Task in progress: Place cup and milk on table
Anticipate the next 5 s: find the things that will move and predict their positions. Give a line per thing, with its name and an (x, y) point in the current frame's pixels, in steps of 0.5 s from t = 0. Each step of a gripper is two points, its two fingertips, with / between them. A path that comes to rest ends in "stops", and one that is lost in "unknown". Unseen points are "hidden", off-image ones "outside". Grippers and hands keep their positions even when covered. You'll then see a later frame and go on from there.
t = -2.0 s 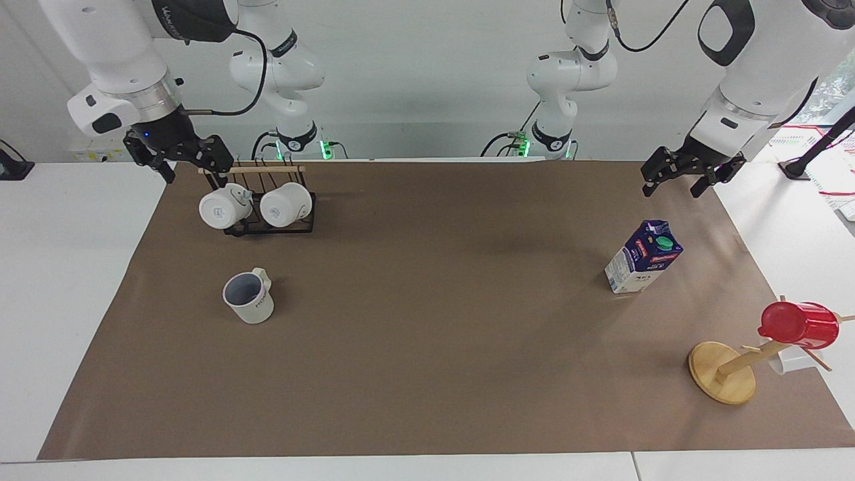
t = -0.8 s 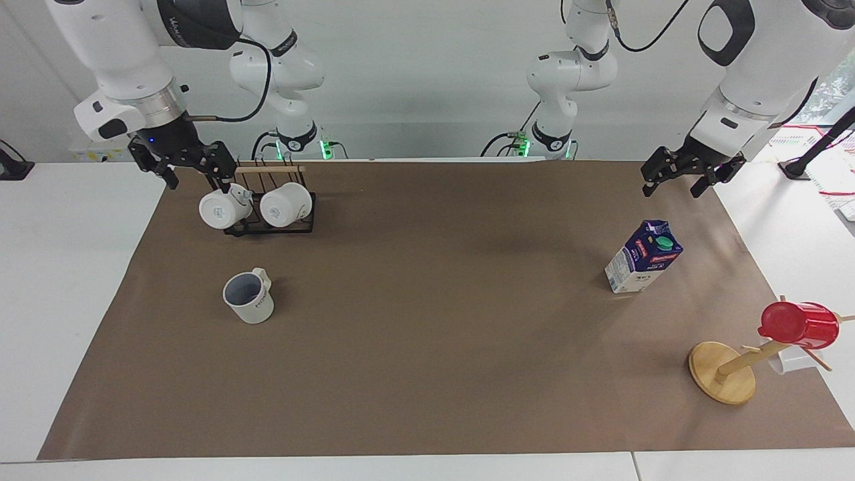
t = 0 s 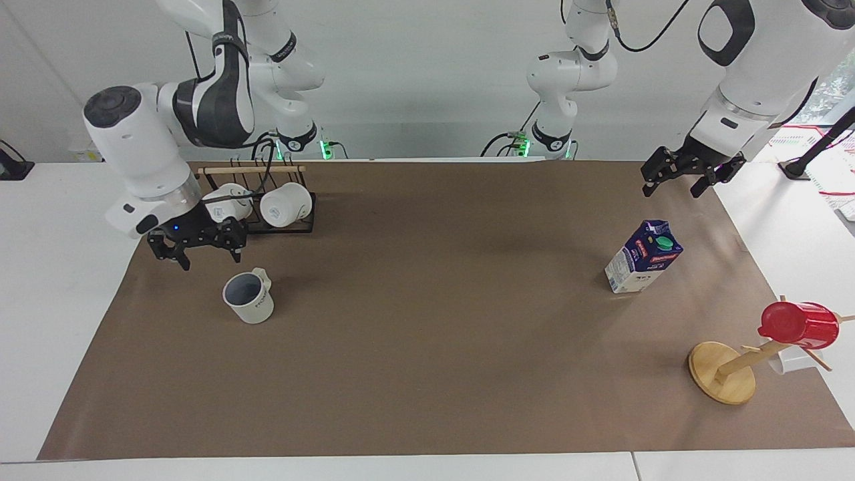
white mug with dark interior: (248, 295) (248, 295) (248, 295) (248, 294) (245, 287) (273, 275) (334, 268) (368, 264) (395, 262) (399, 263) (407, 266)
blue and white milk carton: (643, 258) (643, 258) (643, 258) (643, 258) (643, 258) (643, 258) (643, 258) (643, 258) (645, 258) (653, 257) (619, 259)
robot's left gripper: (649, 193)/(694, 193) (649, 193)/(694, 193) (649, 193)/(694, 193) (649, 193)/(694, 193) (659, 196)/(704, 195) (667, 211)/(710, 209) (662, 224)/(703, 221) (648, 241)/(687, 238) (649, 247)/(675, 245) (665, 243)/(682, 242) (628, 237)/(647, 235)
robot's right gripper: (191, 269)/(238, 262) (198, 297)/(240, 288) (209, 300)/(242, 293) (230, 300)/(235, 299) (228, 296)/(230, 296) (254, 284)/(257, 284) (320, 274)/(322, 274) (354, 267)/(356, 266) (378, 268)/(380, 268) (381, 269)/(384, 269) (392, 271)/(394, 270)

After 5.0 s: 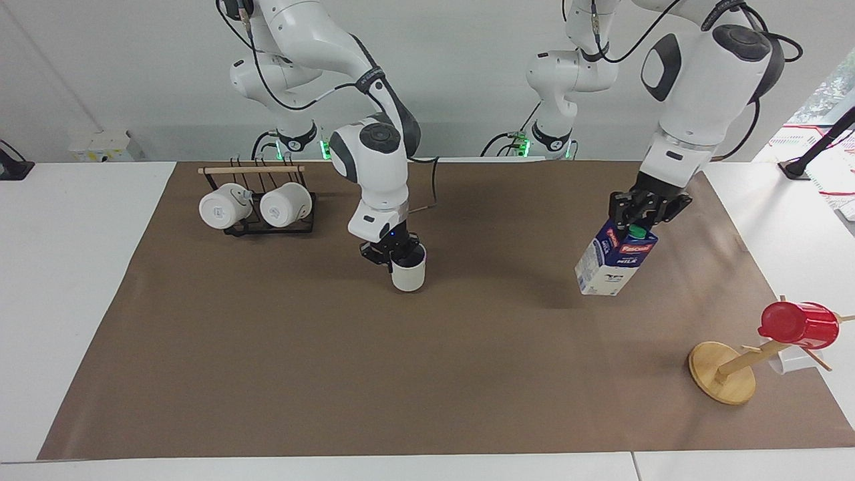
blue and white milk carton: (615, 259) (535, 256) (484, 266) (460, 265) stops
robot's left gripper: (620, 237)/(639, 236) (538, 235)/(557, 233) (477, 251)/(494, 248) (451, 248)/(469, 245) (446, 246)/(463, 243) (445, 248)/(462, 245) (440, 247)/(471, 241) (481, 241)/(521, 231) (580, 237)/(621, 230) (661, 207)/(703, 204) (658, 208)/(700, 206)
robot's right gripper: (392, 271)/(393, 271) (374, 277)/(397, 273) (288, 253)/(336, 254) (194, 206)/(243, 213) (177, 185)/(224, 193) stops

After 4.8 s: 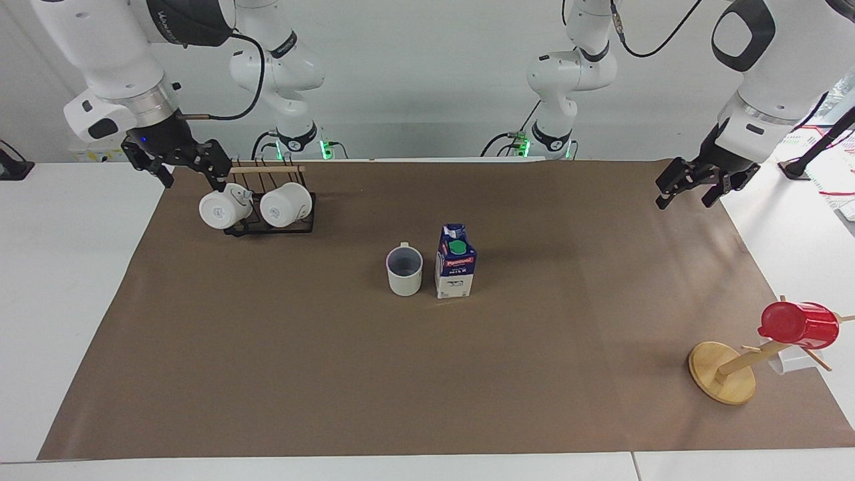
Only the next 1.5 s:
robot's left gripper: (663, 206)/(706, 204) (651, 208)/(694, 206) (646, 191)/(691, 190) (648, 186)/(691, 185)

